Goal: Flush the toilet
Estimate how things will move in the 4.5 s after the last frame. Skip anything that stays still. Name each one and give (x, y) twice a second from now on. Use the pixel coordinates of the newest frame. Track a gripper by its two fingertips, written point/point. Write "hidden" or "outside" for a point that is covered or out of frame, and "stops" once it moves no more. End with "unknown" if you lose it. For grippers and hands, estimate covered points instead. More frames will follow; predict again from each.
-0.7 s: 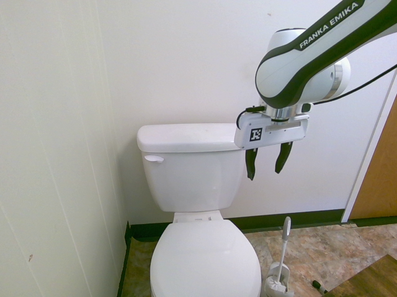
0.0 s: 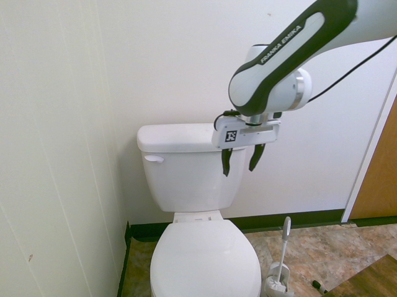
robot gripper: (226, 176)/(251, 171) (192, 165)/(217, 161) (172, 160)/(196, 155) (159, 158)/(181, 153) (150, 157)/(167, 153) (148, 156)/(158, 155) (148, 156)/(151, 156) (148, 160)/(150, 160) (149, 162)/(151, 161) (150, 155)/(152, 154)

